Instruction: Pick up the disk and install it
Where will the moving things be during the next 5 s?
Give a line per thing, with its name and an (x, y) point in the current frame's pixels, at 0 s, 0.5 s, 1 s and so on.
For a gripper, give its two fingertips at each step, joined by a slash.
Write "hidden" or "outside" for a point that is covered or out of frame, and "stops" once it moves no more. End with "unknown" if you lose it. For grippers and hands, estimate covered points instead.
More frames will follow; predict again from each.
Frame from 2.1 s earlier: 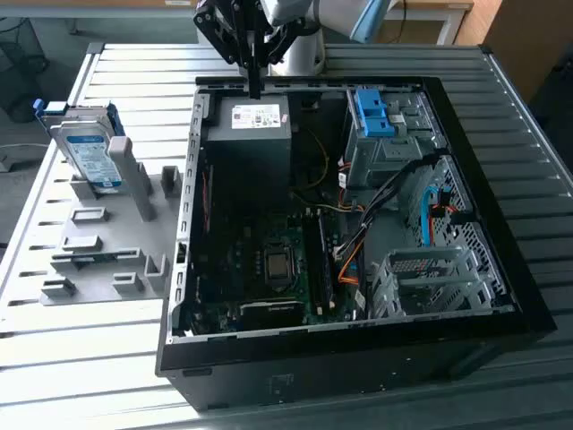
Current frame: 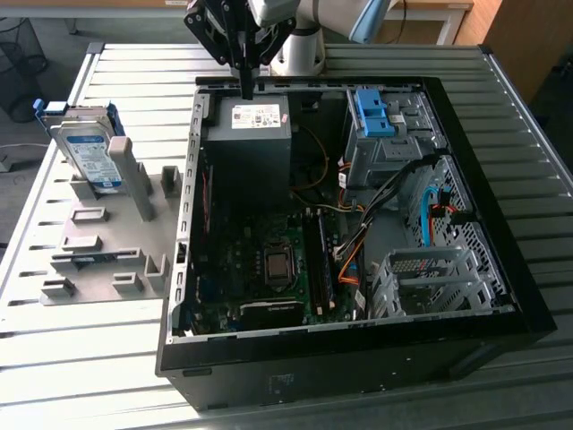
black robot gripper: (244, 99)/(250, 99) (242, 99)/(248, 99) (240, 99)/(246, 99) (237, 99)/(244, 99) (236, 99)/(241, 99) (234, 99)/(240, 99) (232, 99)/(237, 99) (230, 100)/(236, 100) (229, 100)/(234, 100) stops

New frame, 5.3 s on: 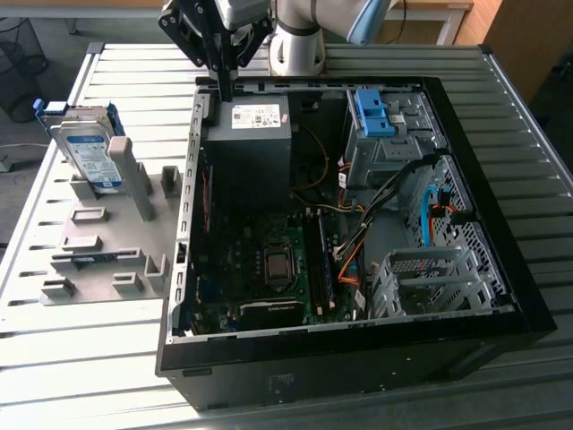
black robot gripper: (224, 100)/(229, 100) (222, 101)/(227, 101) (220, 101)/(225, 101) (218, 101)/(223, 101) (215, 101)/(221, 101) (213, 100)/(218, 100) (211, 100)/(216, 100) (209, 100)/(214, 100) (206, 98)/(212, 98) (204, 97)/(210, 97) (202, 95)/(207, 95)

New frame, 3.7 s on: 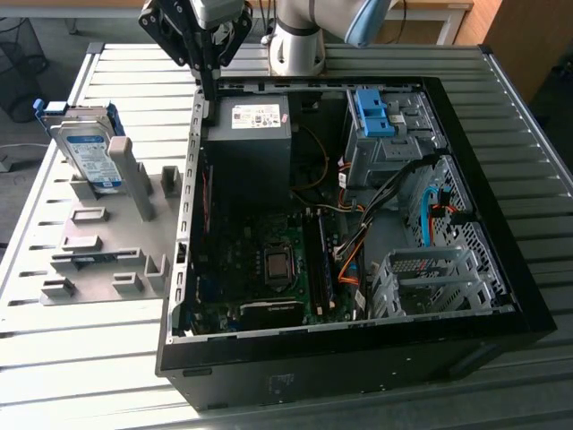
black robot gripper: (208, 99)/(213, 99) (205, 98)/(211, 98) (203, 96)/(209, 96) (201, 94)/(206, 94) (199, 92)/(204, 92) (194, 91)/(199, 91) (189, 91)/(195, 91) (185, 90)/(190, 90) (180, 89)/(185, 89) stops

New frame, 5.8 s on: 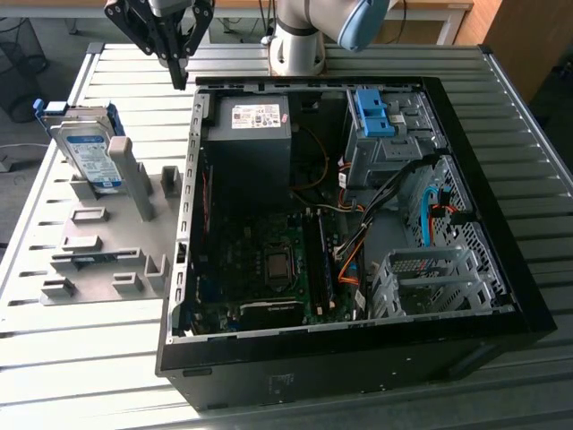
black robot gripper: (177, 89)/(183, 89) (174, 88)/(179, 88) (171, 88)/(176, 88) (168, 88)/(173, 88) (164, 87)/(169, 88) (161, 87)/(167, 88) (159, 87)/(165, 88) (157, 88)/(163, 88) (154, 88)/(159, 88) (148, 88)/(153, 88) (139, 88)/(144, 88)

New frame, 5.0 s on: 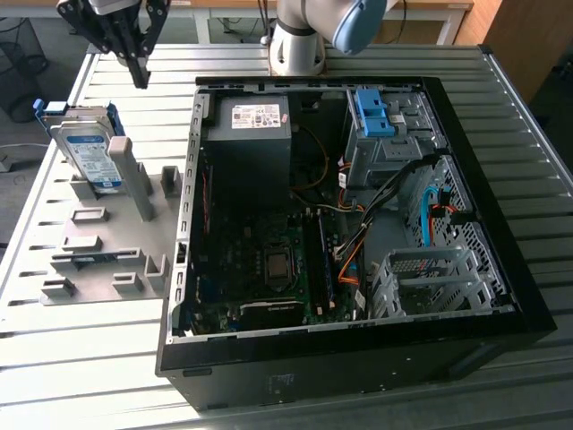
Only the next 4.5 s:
black robot gripper: (139, 88)/(144, 88) (127, 86)/(133, 87) (117, 85)/(123, 86) (108, 85)/(114, 86) (96, 87)/(102, 88) (84, 88)/(90, 89) (73, 90)/(79, 90) (63, 92)/(69, 92) (54, 93)/(60, 94) (45, 94)/(51, 95)

